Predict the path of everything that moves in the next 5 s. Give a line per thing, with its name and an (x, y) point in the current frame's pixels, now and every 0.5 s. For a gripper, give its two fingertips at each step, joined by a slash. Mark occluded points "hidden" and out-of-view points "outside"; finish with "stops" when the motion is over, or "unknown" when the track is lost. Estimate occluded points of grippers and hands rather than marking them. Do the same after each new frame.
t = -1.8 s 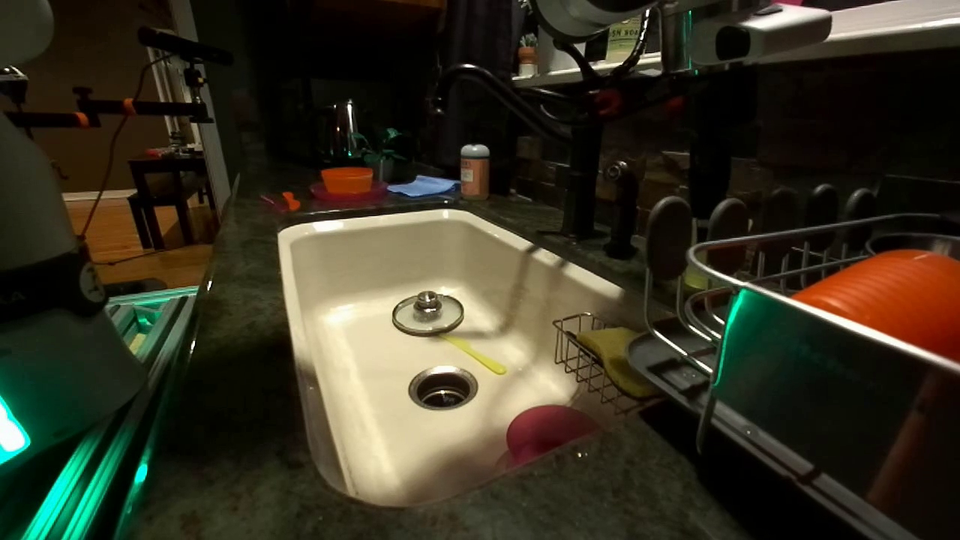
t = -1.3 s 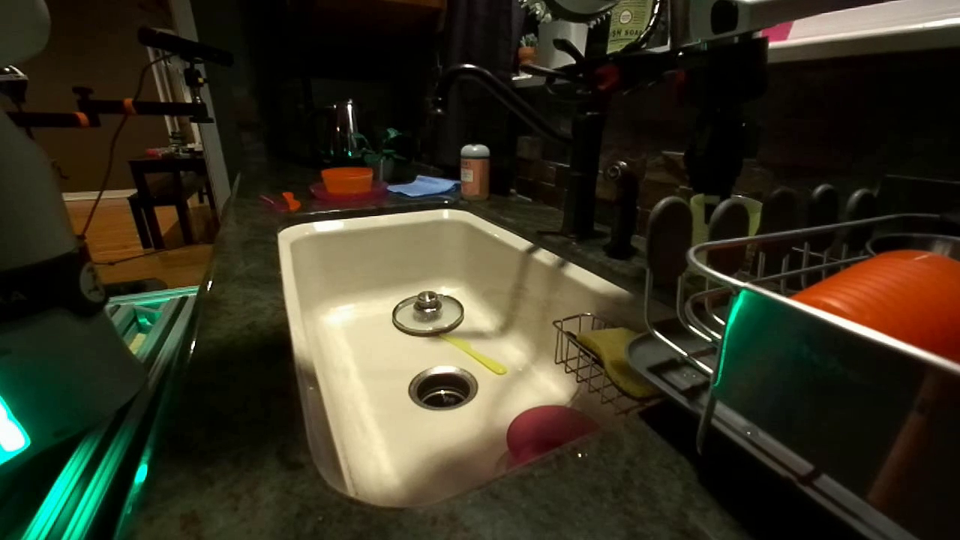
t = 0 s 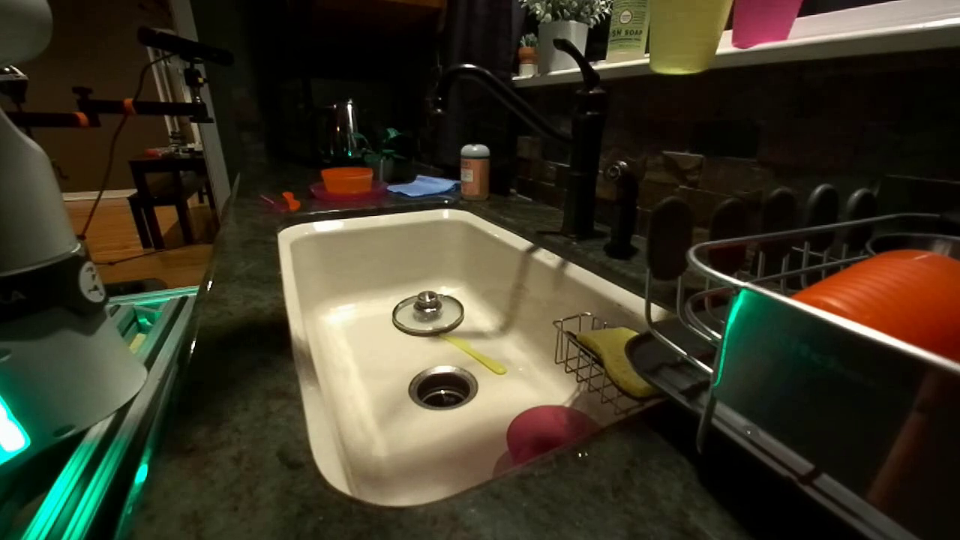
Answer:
yellow plastic cup: (690, 27) (705, 0) hidden hidden hidden hidden hidden (761, 12) stops

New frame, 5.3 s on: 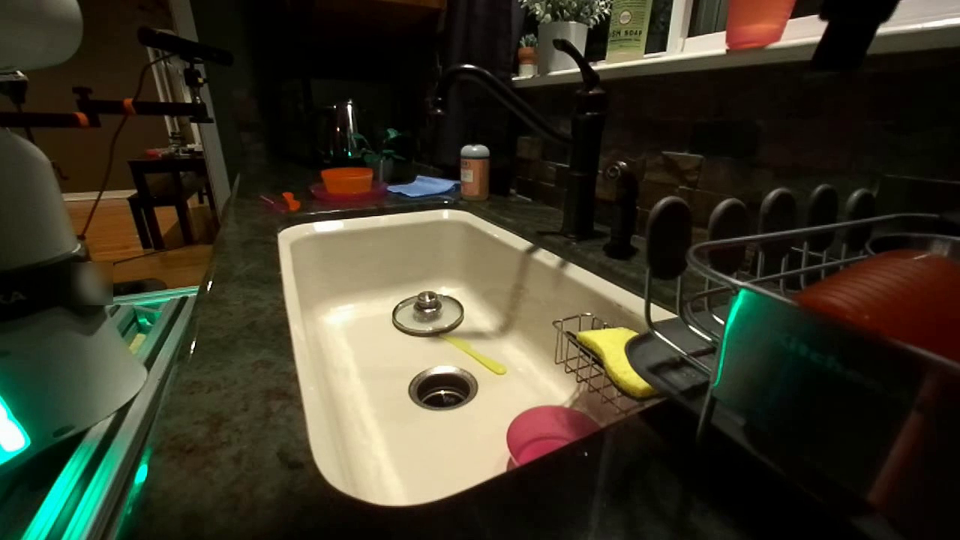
orange ribbed cup: (888, 316) (888, 316) (888, 316) (888, 316) (886, 307) (878, 288) (909, 162) hidden hidden hidden hidden
black robot gripper: (822, 67)/(846, 69) (865, 134)/(918, 137) (909, 212)/(954, 228) (919, 253)/(958, 279) (922, 264)/(955, 293) (902, 258)/(926, 279) outside outside outside outside outside

